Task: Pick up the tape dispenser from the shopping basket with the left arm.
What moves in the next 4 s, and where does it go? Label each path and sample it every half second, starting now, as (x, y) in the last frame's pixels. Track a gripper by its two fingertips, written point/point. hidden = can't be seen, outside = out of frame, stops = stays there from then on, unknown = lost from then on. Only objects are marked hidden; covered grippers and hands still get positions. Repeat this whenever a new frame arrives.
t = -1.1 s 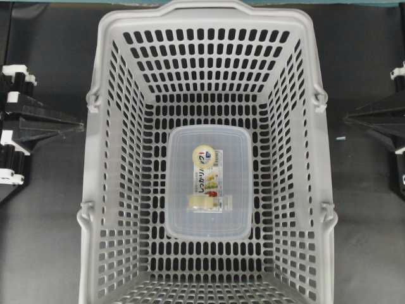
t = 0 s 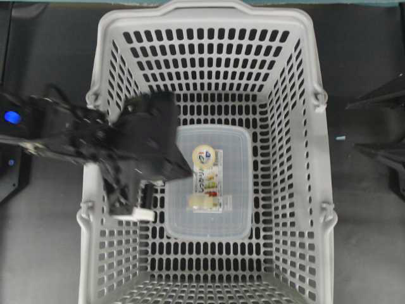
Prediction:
clear tape dispenser with yellowish tape: (210, 203) (210, 203) (210, 203) (228, 190) (227, 183) stops
left gripper: (182, 139)/(178, 185) (198, 174)/(193, 215) (203, 189)/(200, 211) (217, 182)/(213, 199) (214, 175)/(211, 193) stops

